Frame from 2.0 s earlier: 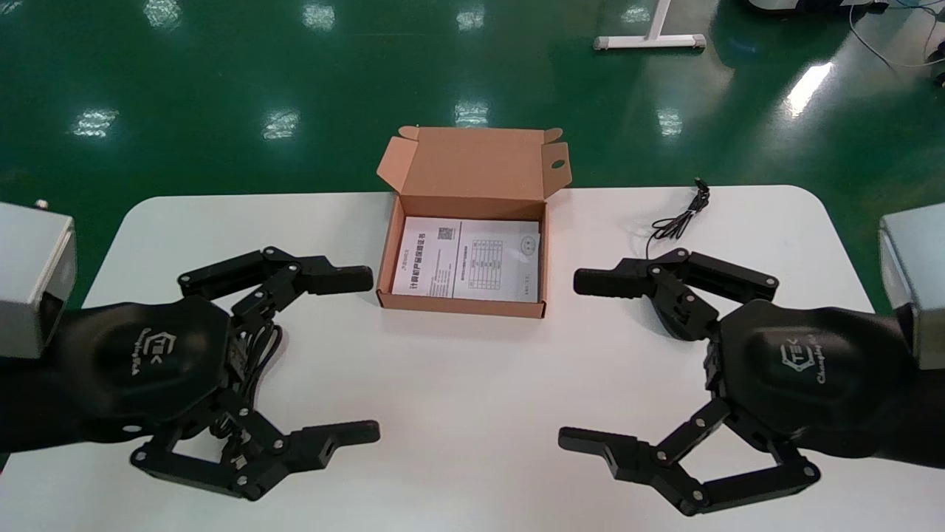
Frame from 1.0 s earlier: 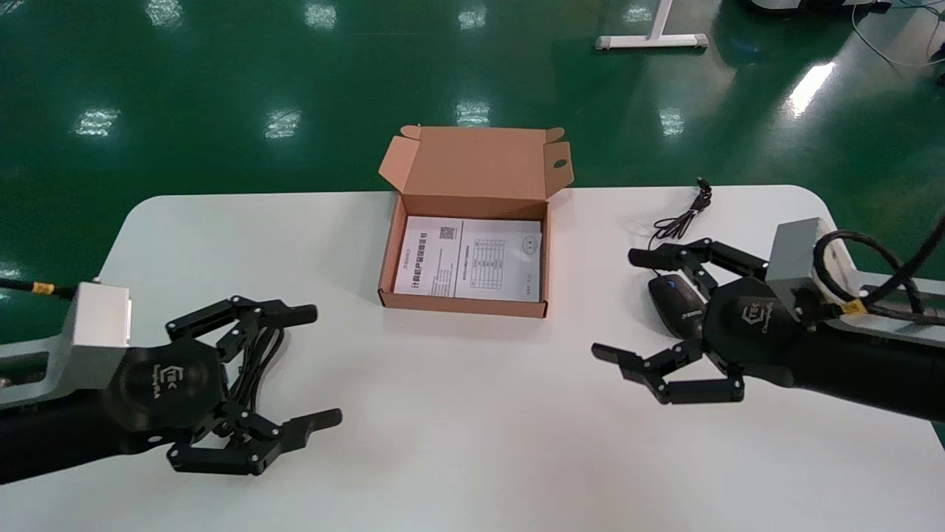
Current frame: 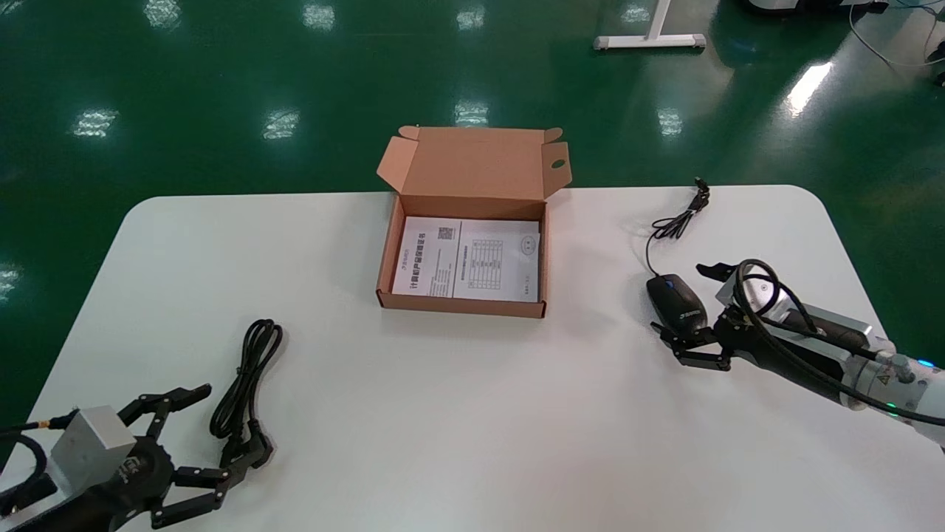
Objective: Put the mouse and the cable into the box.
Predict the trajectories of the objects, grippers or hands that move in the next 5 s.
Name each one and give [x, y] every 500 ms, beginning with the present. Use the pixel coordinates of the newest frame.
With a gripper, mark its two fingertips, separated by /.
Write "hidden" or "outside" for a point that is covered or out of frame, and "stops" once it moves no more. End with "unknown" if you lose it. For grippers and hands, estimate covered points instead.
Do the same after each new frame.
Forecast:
robot's left gripper: [258, 454]/[222, 400] [271, 446]/[232, 398] [268, 428]/[225, 386] [268, 421]/[223, 381] [260, 407]/[212, 371] [254, 420]/[206, 384] [252, 433]/[204, 397] [258, 437]/[211, 401] stops
robot's right gripper: [658, 313]/[696, 269] [666, 309]/[704, 269] [661, 310]/[702, 274] [666, 306]/[710, 276] [661, 281]/[707, 253] [658, 264]/[707, 239] [661, 283]/[710, 259] [663, 300]/[711, 276] [664, 306]/[712, 282] [659, 312]/[706, 288] [659, 310]/[705, 287]

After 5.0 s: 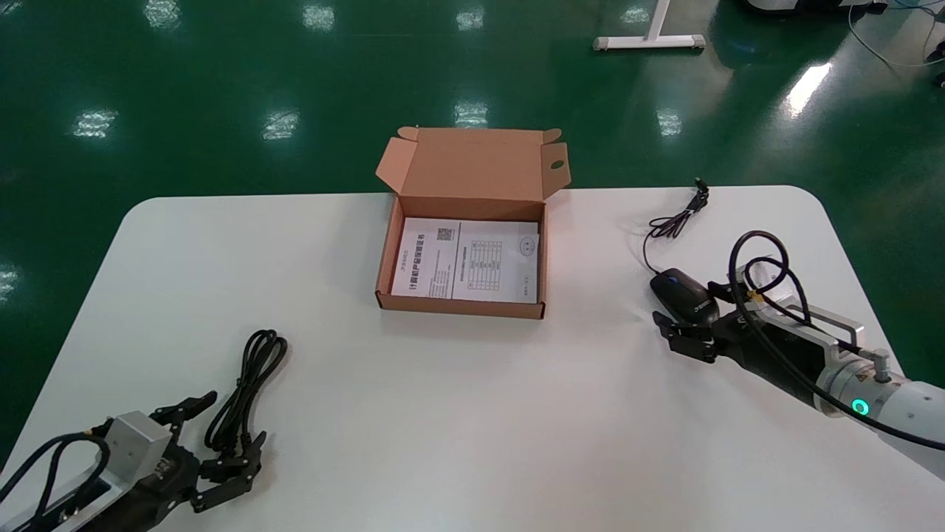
black wired mouse: [684, 297] [690, 273] [695, 248] [635, 171] [575, 94] [492, 194] [449, 239] [490, 208] [534, 181] [524, 232] [489, 256]
bundled black power cable: [244, 405] [248, 404] [253, 403] [249, 335] [246, 266] [251, 248] [257, 250] [271, 254] [278, 260] [271, 269] [266, 277]
robot's left gripper: [261, 438]/[218, 404] [258, 429]/[229, 407] [249, 400]/[239, 392] [236, 315]/[230, 311] [238, 268]/[232, 265] [245, 254]/[240, 250] [251, 258]/[245, 254] [266, 261]/[261, 257] [273, 266]/[268, 261] [262, 276]/[257, 272] [256, 284]/[252, 280]
robot's right gripper: [659, 310]/[705, 287] [663, 304]/[697, 287] [682, 248]/[710, 235] [672, 121]/[705, 107] [573, 90]/[605, 68] [485, 206]/[509, 183] [449, 242]/[471, 218] [497, 202]/[519, 176] [529, 195]/[550, 165] [530, 234]/[547, 204] [487, 269]/[502, 240]

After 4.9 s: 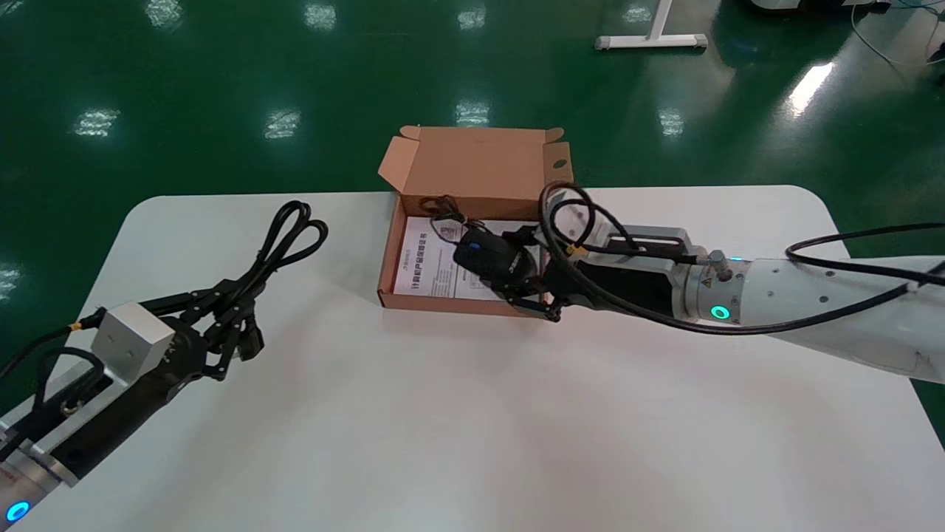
black wired mouse: [490, 257] [484, 250] [480, 244] [470, 281] stops
bundled black power cable: [266, 276] [269, 278] [273, 281] [288, 281] [425, 257] [480, 239] [482, 230] [466, 239] stops
robot's left gripper: [257, 283]/[252, 279] [259, 284]/[253, 280] [263, 288]/[258, 284] [298, 296]/[294, 291] [399, 266]/[397, 260] [462, 234]/[461, 229] [476, 227]/[475, 222] [497, 206]/[491, 191] [509, 167]/[479, 127] [470, 174]/[426, 110] [435, 213]/[395, 132]
robot's right gripper: [493, 263]/[508, 234] [488, 268]/[502, 240] [479, 256]/[494, 230] [488, 251]/[507, 220] [566, 206]/[600, 167] [579, 201]/[617, 158] [580, 200]/[618, 157] [580, 191]/[620, 149] [588, 144]/[636, 110] [595, 135]/[643, 95] [593, 161]/[637, 108]

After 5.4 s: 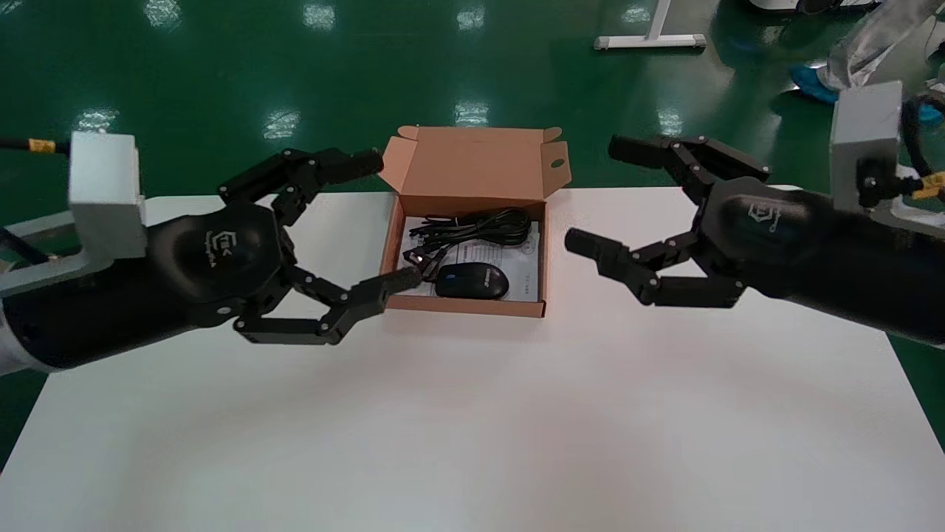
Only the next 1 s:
robot's left gripper: [407, 283]/[380, 186] [369, 414]/[365, 292] [362, 440]/[361, 313]
robot's right gripper: [586, 225]/[620, 153] [581, 380]/[594, 268] [583, 429]/[590, 304]

